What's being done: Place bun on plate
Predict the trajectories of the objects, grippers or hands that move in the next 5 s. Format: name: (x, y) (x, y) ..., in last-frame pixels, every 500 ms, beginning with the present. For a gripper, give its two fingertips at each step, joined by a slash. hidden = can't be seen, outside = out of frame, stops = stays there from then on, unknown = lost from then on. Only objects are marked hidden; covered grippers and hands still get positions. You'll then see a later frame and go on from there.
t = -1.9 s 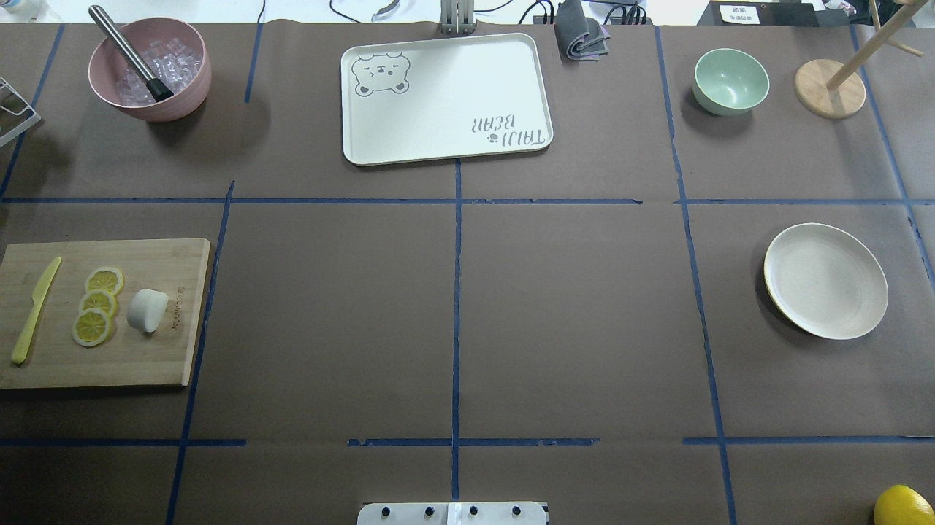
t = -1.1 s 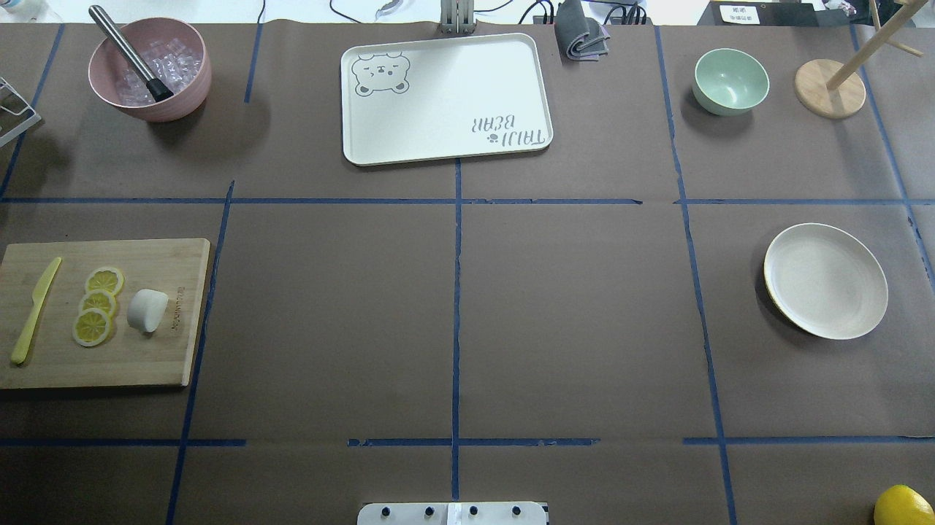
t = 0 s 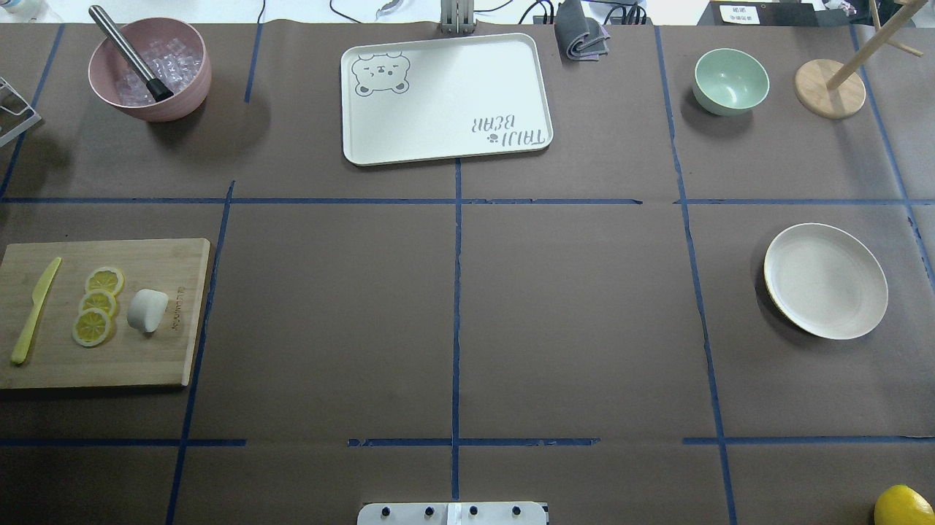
round cream plate: (825, 280) (825, 280) (825, 280) (825, 280) (825, 280) (822, 280) (792, 257) (693, 206) (585, 208) (527, 230) (472, 253)
robot's right gripper: outside outside (915, 274)/outside (871, 278)/(917, 279) (862, 280)/(905, 281) (870, 281)/(883, 283) (852, 261)/(854, 262) (751, 216)/(753, 217) (596, 235)/(598, 236) (526, 265)/(528, 266) (516, 271)/(519, 271)

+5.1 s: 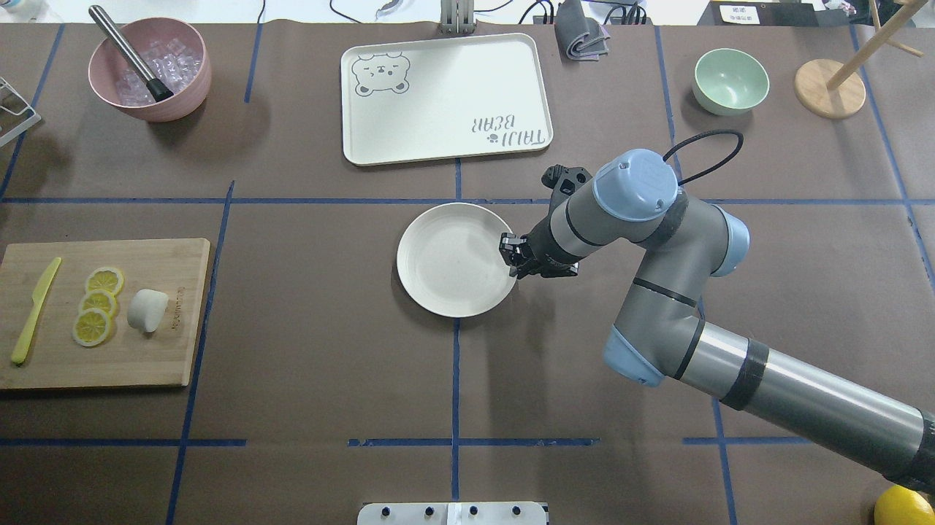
white bun: (148, 309) (148, 309) (148, 309) (148, 309) (148, 309) (148, 309) (148, 309) (148, 309) (148, 309) (149, 310) (176, 297)
robot's left gripper: outside outside outside outside/(46, 252) (93, 271)/(145, 280) (114, 296)/(165, 308) (119, 304)/(169, 317) (121, 305)/(169, 317) (126, 308)/(171, 321) (137, 312)/(166, 320) (171, 303)/(181, 306)
robot's right gripper: (514, 271)/(519, 272) (503, 254)/(537, 266) (601, 206)/(649, 229) (743, 214)/(792, 226) (809, 223)/(860, 224) (813, 225)/(864, 225) stops

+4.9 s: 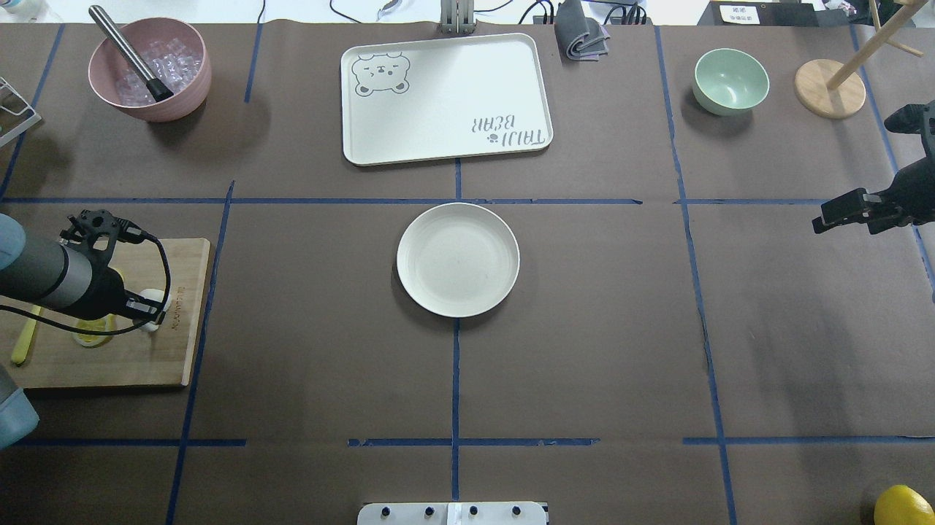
white bun: (152, 309) (246, 270) (382, 259) (447, 256) (462, 258) stops
robot's left gripper: (156, 310)/(167, 313) (243, 270)/(254, 272) (370, 266)/(383, 266) (455, 256)/(467, 255) (454, 265)/(467, 264) (452, 269)/(469, 269) (444, 268)/(481, 267) (432, 245)/(487, 244) (336, 223)/(396, 229) (141, 180)/(201, 198) outside
robot's right gripper: (816, 228)/(868, 229) (817, 228)/(868, 229) (819, 230)/(870, 231) (820, 231)/(872, 232) (822, 232)/(873, 233) (821, 233)/(873, 233) (821, 233)/(872, 233) (822, 232)/(873, 233) (829, 231)/(881, 232) (862, 229)/(914, 228) outside

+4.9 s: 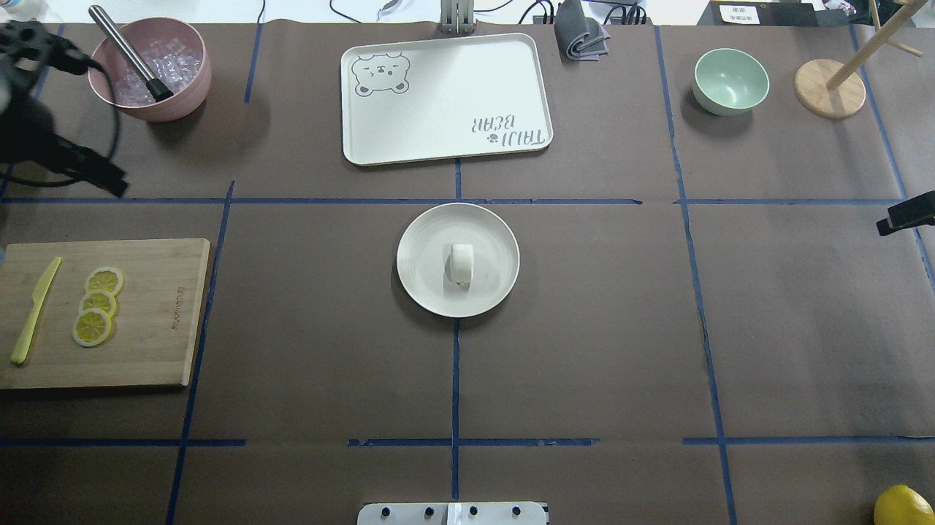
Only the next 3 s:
robot's left gripper: outside/(7, 189) outside outside outside outside outside outside
robot's right gripper: (918, 230)/outside outside outside stops

